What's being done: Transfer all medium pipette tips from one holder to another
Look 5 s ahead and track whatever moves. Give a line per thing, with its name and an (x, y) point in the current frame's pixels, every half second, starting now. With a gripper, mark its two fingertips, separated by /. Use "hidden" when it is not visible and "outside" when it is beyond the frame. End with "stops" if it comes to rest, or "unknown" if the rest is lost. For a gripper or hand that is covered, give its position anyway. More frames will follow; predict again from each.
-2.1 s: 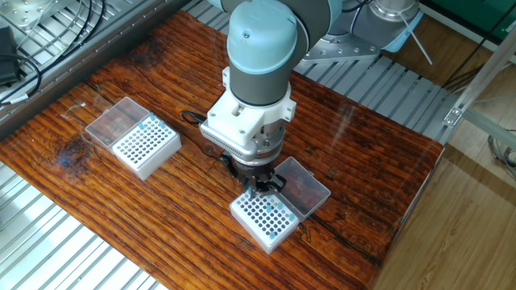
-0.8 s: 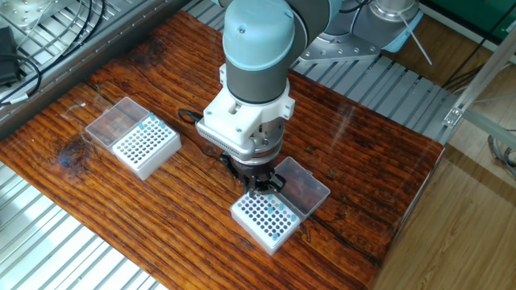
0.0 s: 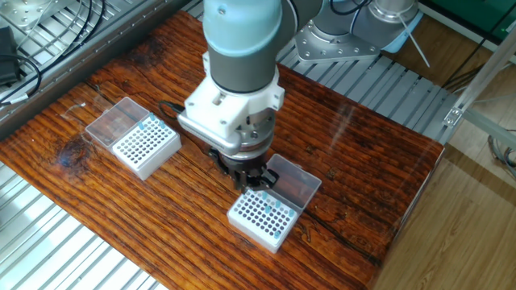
blue pipette tip: (244, 193) (232, 184) (210, 168) (195, 164) (181, 159) (166, 152) (134, 130) (127, 126) stops
gripper: (247, 189)/(242, 187) (236, 181)/(233, 179) (205, 161)/(203, 160) (191, 155)/(187, 154) (188, 156)/(187, 156) (158, 144)/(157, 144) (128, 123)/(127, 122) (119, 119)/(117, 119) (123, 122)/(121, 121) (127, 124)/(125, 123) (129, 124)/(126, 124)

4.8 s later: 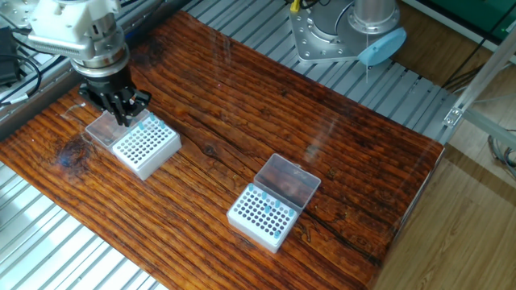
gripper: (128, 124)/(126, 124) (129, 124)/(126, 123) (128, 125)/(125, 124) (137, 127)/(120, 124) (138, 126)/(118, 123) (155, 144)/(140, 141) (199, 166)/(188, 161) (216, 168)/(208, 164) (237, 169)/(225, 165) (262, 184)/(247, 179) (262, 184)/(247, 179)

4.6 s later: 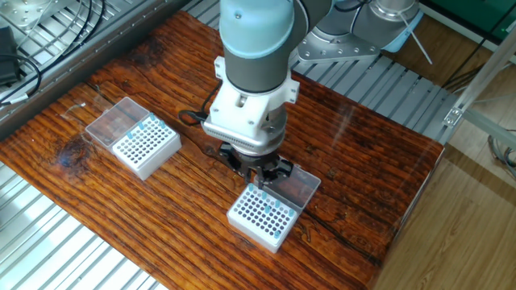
blue pipette tip: (252, 188) (252, 188) (252, 188) (252, 188) (252, 188) (252, 188) (252, 188) (253, 188) (252, 184) (244, 180) (226, 173)
gripper: (264, 185)/(249, 180) (261, 184)/(246, 178) (259, 186)/(244, 180) (258, 188)/(245, 184) (257, 189)/(246, 185) (257, 190)/(248, 186) (255, 189)/(249, 187) (256, 187)/(251, 185) (256, 182)/(250, 180) (247, 173)/(242, 171) (218, 163)/(217, 163)

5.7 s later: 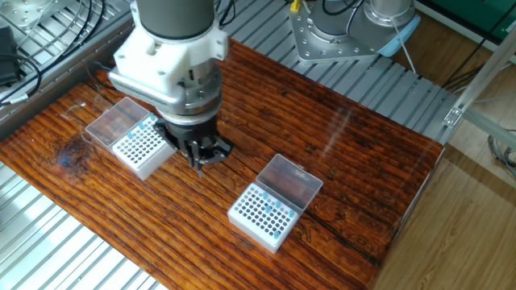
blue pipette tip: (199, 170) (169, 165) (143, 154) (109, 138) (108, 139) (109, 141) (111, 142) (111, 141) stops
gripper: (200, 164)/(199, 164) (175, 160)/(174, 159) (135, 142)/(134, 142) (107, 130)/(106, 130) (104, 130)/(103, 130) (108, 136)/(108, 136) (111, 137)/(110, 137) (111, 135)/(110, 135) (112, 134)/(111, 134) (113, 134)/(112, 134) (118, 135)/(111, 134)

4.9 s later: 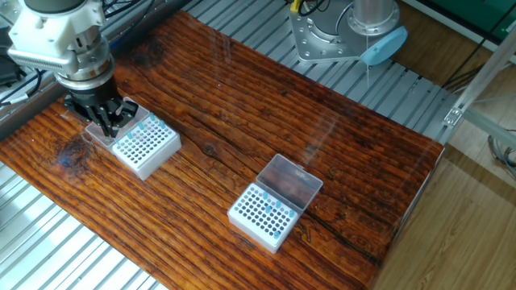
gripper: (115, 135)/(112, 134) (122, 135)/(111, 134) (123, 135)/(112, 134) (124, 138)/(113, 136) (151, 158)/(141, 155) (193, 172)/(186, 169) (208, 168)/(203, 166) (221, 170)/(211, 167) (256, 195)/(248, 193) (277, 199)/(268, 195) (276, 193)/(262, 187)

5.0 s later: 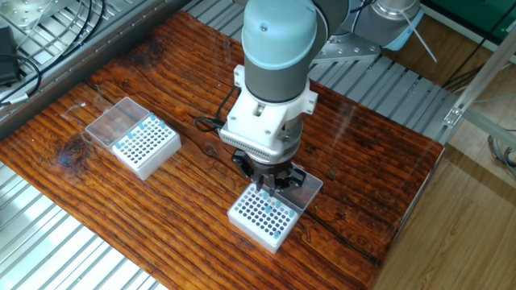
blue pipette tip: (266, 197) (266, 197) (266, 197) (266, 197) (266, 197) (266, 196) (265, 194) (265, 192) (264, 187) (256, 182) (234, 173)
gripper: (276, 193)/(262, 187) (274, 193)/(260, 187) (274, 194)/(261, 189) (273, 198)/(262, 193) (271, 198)/(263, 195) (271, 197)/(265, 195) (271, 195)/(265, 192) (270, 192)/(264, 190) (271, 187)/(265, 185) (268, 178)/(262, 176) (241, 164)/(236, 162)

